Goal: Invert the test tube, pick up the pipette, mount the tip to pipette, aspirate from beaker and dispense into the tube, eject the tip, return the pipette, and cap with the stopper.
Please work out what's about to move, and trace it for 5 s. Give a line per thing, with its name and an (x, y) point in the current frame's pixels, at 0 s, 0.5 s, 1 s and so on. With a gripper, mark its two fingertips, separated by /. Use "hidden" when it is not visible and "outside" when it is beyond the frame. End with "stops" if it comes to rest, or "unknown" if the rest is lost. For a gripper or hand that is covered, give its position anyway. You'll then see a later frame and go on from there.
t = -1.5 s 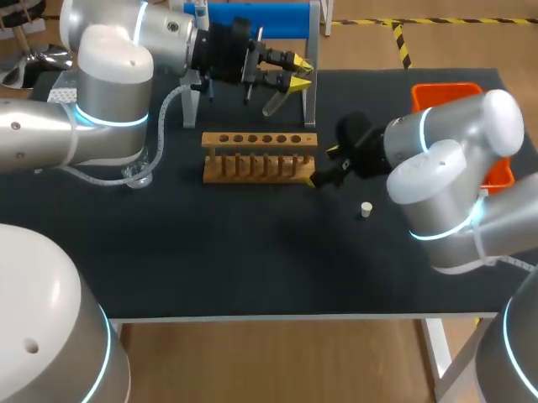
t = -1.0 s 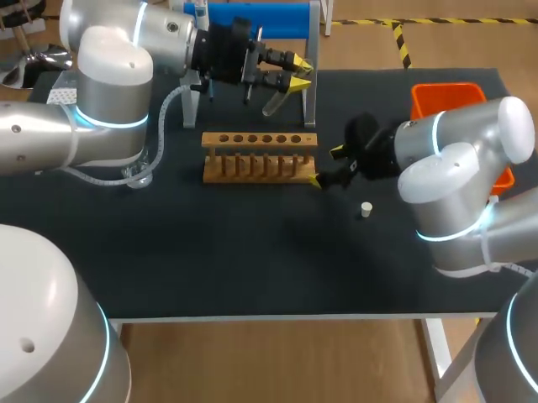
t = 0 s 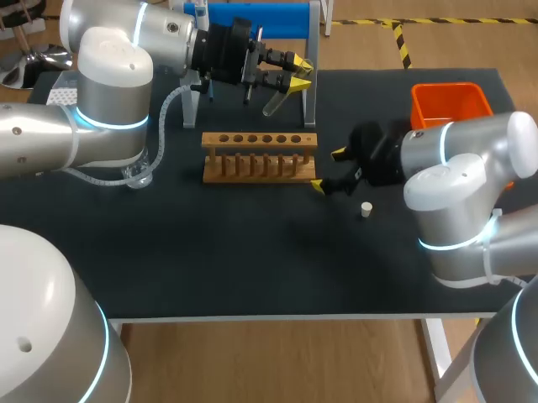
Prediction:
glass test tube: (288, 88) (286, 91) (284, 95) (282, 98) (280, 102) (279, 104) (278, 105) (277, 105) (274, 105) (274, 108) (271, 113)
robot's left gripper: (313, 72)/(311, 82) (313, 72)/(311, 82) (306, 76)/(305, 86) (301, 71)/(300, 79) (297, 76)/(297, 83) (295, 81)/(295, 88) (295, 83)/(295, 91) (293, 81)/(293, 88) (289, 79)/(289, 86) (290, 85)/(291, 92) (286, 92)/(286, 100)

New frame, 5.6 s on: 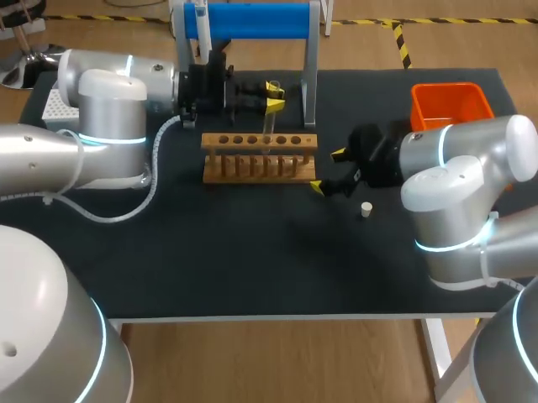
glass test tube: (270, 118) (270, 119) (266, 126) (267, 126) (267, 127) stops
robot's left gripper: (284, 95)/(285, 102) (284, 97)/(285, 103) (275, 103)/(277, 110) (276, 104)/(278, 111) (278, 102)/(280, 109) (279, 102)/(281, 109) (278, 103)/(280, 110) (279, 105)/(281, 112) (279, 105)/(282, 111) (278, 105)/(282, 116) (275, 95)/(284, 125)

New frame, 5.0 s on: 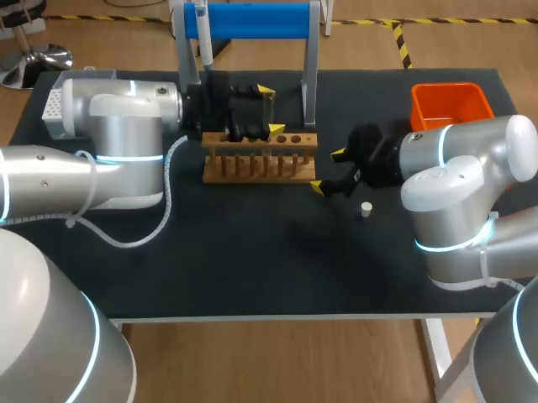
robot's left gripper: (275, 95)/(284, 125) (266, 88)/(275, 117) (236, 83)/(248, 112) (226, 83)/(238, 113) (226, 83)/(238, 113) (226, 83)/(239, 113) (226, 83)/(239, 113) (213, 78)/(228, 107) (123, 68)/(148, 88) (92, 75)/(122, 90) (75, 78)/(108, 89)
robot's right gripper: (311, 185)/(329, 160) (311, 185)/(329, 160) (311, 185)/(329, 160) (311, 185)/(329, 160) (311, 185)/(329, 160) (326, 179)/(343, 155) (342, 174)/(355, 147) stops

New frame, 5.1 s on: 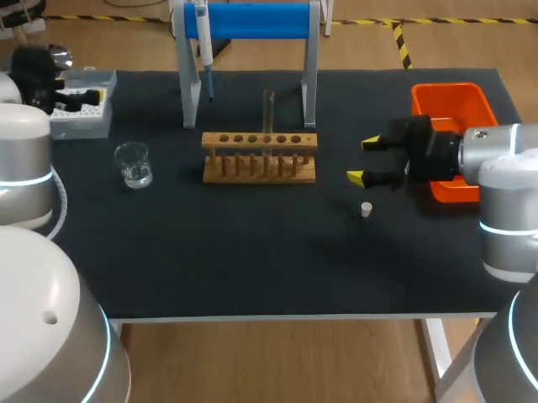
robot's left gripper: (67, 82)/(101, 91) (56, 83)/(93, 88) (61, 84)/(97, 86) (66, 83)/(93, 84) (64, 83)/(95, 85) (63, 81)/(93, 82) (63, 88)/(94, 89) (64, 88)/(94, 88) (72, 87)/(84, 88) stops

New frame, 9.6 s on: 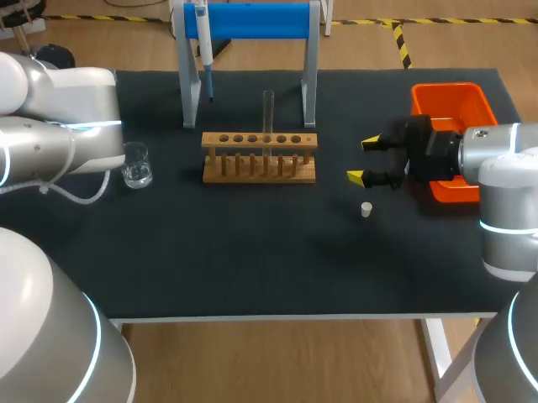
blue pipette tip: hidden hidden hidden hidden hidden hidden hidden (110, 72) (97, 74) (130, 84) (175, 96)
robot's left gripper: (76, 90)/(81, 90) (78, 90)/(81, 90) (77, 88)/(80, 88) (76, 81)/(79, 81) (73, 74)/(76, 74) (70, 63)/(73, 63) (80, 52)/(84, 53) (114, 55)/(116, 56) (95, 59)/(98, 60) (115, 63)/(118, 65) (176, 79)/(178, 81)

